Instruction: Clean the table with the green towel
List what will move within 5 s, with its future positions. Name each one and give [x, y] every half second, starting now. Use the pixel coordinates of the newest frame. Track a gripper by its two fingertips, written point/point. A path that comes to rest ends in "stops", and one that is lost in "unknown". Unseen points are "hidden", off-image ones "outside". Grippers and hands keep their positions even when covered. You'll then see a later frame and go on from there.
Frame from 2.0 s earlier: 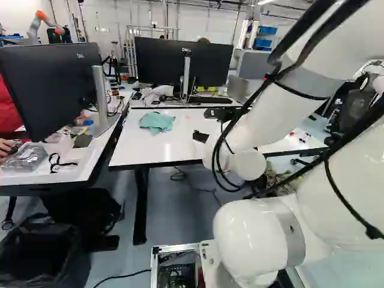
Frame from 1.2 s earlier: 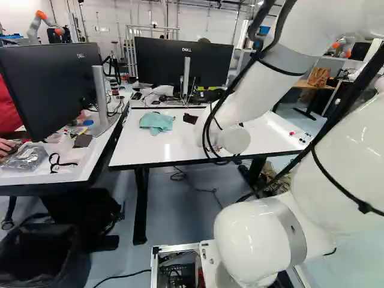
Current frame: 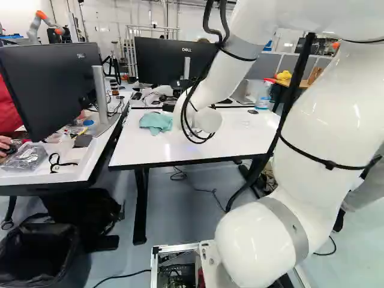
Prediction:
green towel: [157, 122] [157, 122] [157, 122] [157, 122] [157, 122] [157, 123] [157, 122] [163, 117] [170, 111] [178, 106] [185, 105]
robot's right gripper: [166, 105]/[190, 103] [158, 104]/[181, 102] [151, 109]/[173, 106] [147, 115]/[168, 112] [144, 121]/[165, 117] [145, 123]/[164, 119] [152, 122]/[156, 121] [159, 116]/[162, 115] [167, 109]/[170, 109] [175, 104]/[178, 104] [183, 103]/[187, 103]

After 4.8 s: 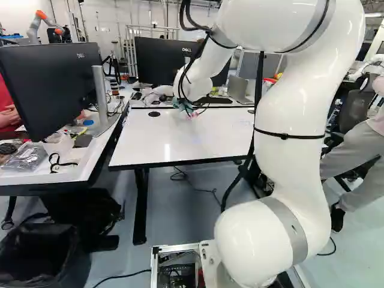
green towel: [183, 105] [187, 105] [191, 105] [194, 108] [194, 113] [194, 117] [194, 118] [194, 118] [192, 117] [190, 115] [187, 115]
robot's right gripper: [180, 103]/[183, 103] [188, 103]/[191, 103] [191, 103]/[195, 103] [191, 106]/[194, 106] [190, 111]/[194, 111] [190, 115]/[194, 115] [190, 117]/[194, 117] [190, 119]/[194, 118] [189, 117]/[193, 117] [187, 114]/[190, 114] [182, 114]/[185, 114]

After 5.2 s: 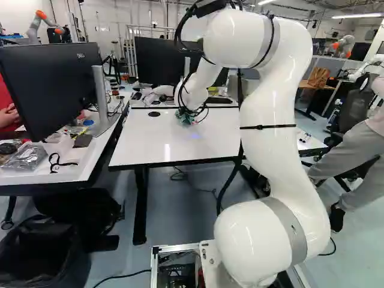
green towel: [186, 116] [191, 118] [195, 117] [197, 115] [194, 113] [191, 114] [191, 118] [193, 120] [194, 119] [199, 118] [202, 120]
robot's right gripper: [182, 115]/[185, 115] [187, 118]/[190, 118] [194, 118]/[197, 118] [194, 115]/[197, 115] [191, 112]/[194, 112] [186, 114]/[190, 114] [186, 117]/[190, 117] [188, 120]/[192, 120] [189, 118]/[192, 118] [196, 116]/[199, 116] [200, 120]/[204, 120]

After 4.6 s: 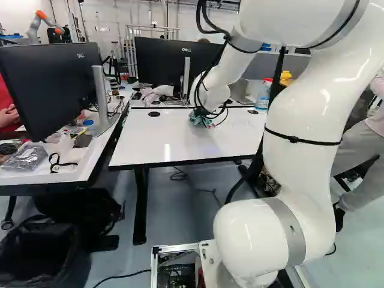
green towel: [200, 118] [203, 120] [205, 121] [203, 115] [199, 108] [193, 106] [190, 108] [187, 111] [187, 113] [187, 115] [190, 116]
robot's right gripper: [196, 117]/[200, 117] [201, 120]/[205, 120] [201, 121]/[205, 121] [200, 113]/[204, 113] [196, 107]/[200, 107] [190, 104]/[194, 104] [184, 105]/[188, 105] [184, 110]/[187, 110] [183, 112]/[187, 112] [184, 115]/[187, 115] [186, 118]/[189, 118]

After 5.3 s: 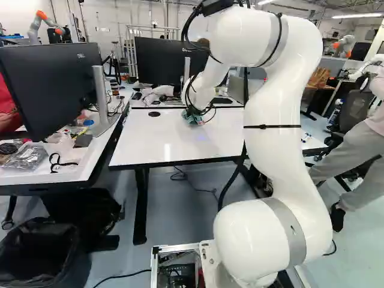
green towel: [192, 116] [193, 114] [190, 114] [192, 117] [196, 118] [200, 116] [205, 119] [210, 121] [213, 122] [219, 119] [227, 118]
robot's right gripper: [190, 118]/[193, 117] [190, 115]/[193, 115] [185, 115]/[189, 115] [189, 118]/[193, 118] [192, 117]/[195, 117] [197, 115]/[200, 115] [203, 118]/[207, 118] [208, 121]/[212, 121] [209, 122]/[213, 122] [215, 117]/[219, 117] [224, 115]/[228, 116]

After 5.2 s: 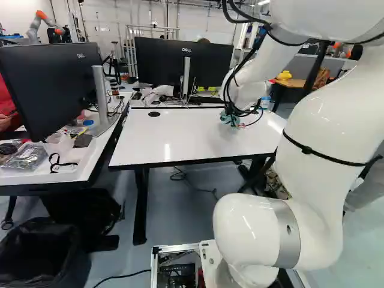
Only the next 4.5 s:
green towel: [230, 118] [231, 121] [232, 124] [232, 128] [235, 130] [242, 133] [249, 132] [256, 131] [260, 128] [257, 125]
robot's right gripper: [227, 116]/[232, 116] [230, 117]/[234, 118] [229, 123]/[233, 123] [228, 128]/[232, 128] [229, 129]/[233, 129] [237, 132]/[241, 132] [245, 132]/[249, 132] [251, 131]/[256, 132] [254, 127]/[258, 128] [251, 123]/[255, 124]

